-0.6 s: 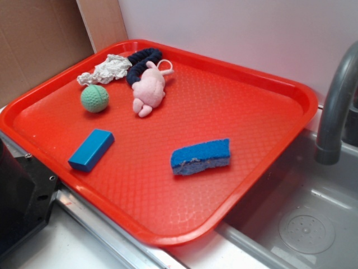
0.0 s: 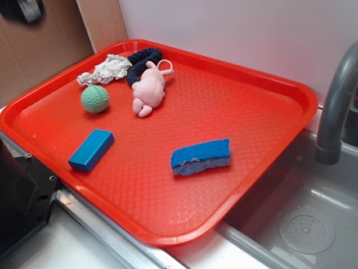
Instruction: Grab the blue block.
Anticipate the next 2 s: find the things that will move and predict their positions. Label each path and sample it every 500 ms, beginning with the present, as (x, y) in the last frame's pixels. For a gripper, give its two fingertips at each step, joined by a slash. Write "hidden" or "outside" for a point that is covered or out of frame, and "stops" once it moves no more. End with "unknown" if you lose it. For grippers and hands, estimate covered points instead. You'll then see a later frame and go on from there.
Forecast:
blue block: (91, 150) (91, 150) (92, 151) (91, 153) (84, 155)
robot's right gripper: outside/(27, 20) (27, 114)/(70, 118) (61, 136)/(97, 143) (90, 156)/(124, 166) (73, 131)/(95, 141)

